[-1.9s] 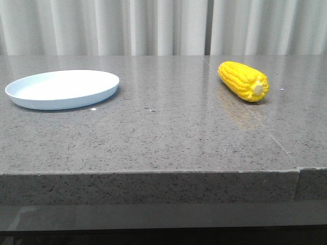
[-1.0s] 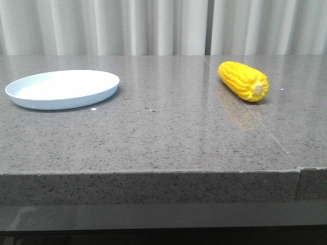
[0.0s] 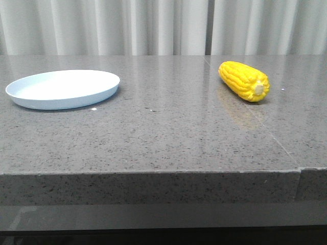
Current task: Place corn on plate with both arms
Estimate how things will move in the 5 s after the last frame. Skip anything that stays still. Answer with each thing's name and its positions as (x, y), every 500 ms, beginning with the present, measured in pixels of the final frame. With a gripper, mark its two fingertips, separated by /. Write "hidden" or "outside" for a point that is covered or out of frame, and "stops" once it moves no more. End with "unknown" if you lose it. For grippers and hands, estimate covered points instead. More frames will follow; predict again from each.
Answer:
light blue plate: (62, 89) (62, 89) (62, 89) (62, 89) (62, 89) (62, 89) (66, 89) (69, 93) (95, 66) (131, 74) (143, 89)
robot's left gripper: outside outside outside outside outside/(13, 32) (1, 86)/(40, 84) (11, 85)/(30, 84) (21, 83)/(23, 83) (48, 49)/(48, 48) (90, 59)/(91, 59) (83, 72)/(100, 66)

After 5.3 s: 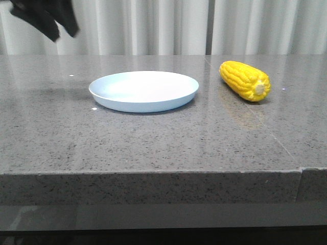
yellow corn cob: (244, 81) (244, 81) (244, 81) (244, 81) (244, 81) (244, 81) (245, 81) (241, 64) (184, 58) (155, 74) (140, 81)
robot's left gripper: (57, 31)/(71, 28) outside outside outside outside stops
robot's right gripper: outside outside outside outside outside (319, 17)/outside (233, 67)/(266, 74) (234, 68)/(254, 73) (169, 38)/(189, 50) (142, 71)/(162, 82) (141, 51)/(173, 70)

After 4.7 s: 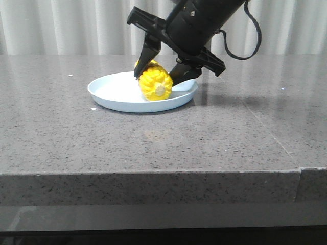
yellow corn cob: (154, 81) (133, 81) (131, 81) stops
robot's right gripper: (140, 70)/(163, 83) (160, 10)/(191, 32) outside outside outside outside outside outside stops

